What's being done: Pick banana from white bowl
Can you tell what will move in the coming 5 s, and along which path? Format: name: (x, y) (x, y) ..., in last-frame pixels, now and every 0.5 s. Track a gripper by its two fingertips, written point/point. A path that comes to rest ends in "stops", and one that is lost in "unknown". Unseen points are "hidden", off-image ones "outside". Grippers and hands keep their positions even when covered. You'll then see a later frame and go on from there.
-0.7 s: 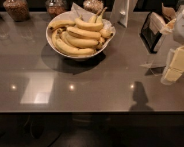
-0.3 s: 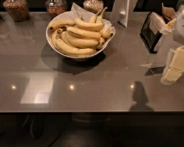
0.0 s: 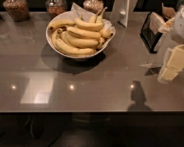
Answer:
robot gripper: (162, 82)/(161, 78) (135, 73)/(135, 68) (119, 66)/(119, 62) (109, 62)/(110, 57) (101, 57)/(102, 51) (87, 51)/(89, 45) (79, 45)/(82, 38) (76, 40)/(79, 33) (76, 40)/(79, 32) (76, 39)/(79, 32) (75, 38)/(78, 31)

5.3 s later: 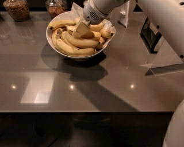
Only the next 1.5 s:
robot gripper: (75, 37)/(78, 30) (74, 35)/(76, 28) (75, 34)/(78, 27) (77, 33)/(80, 27)

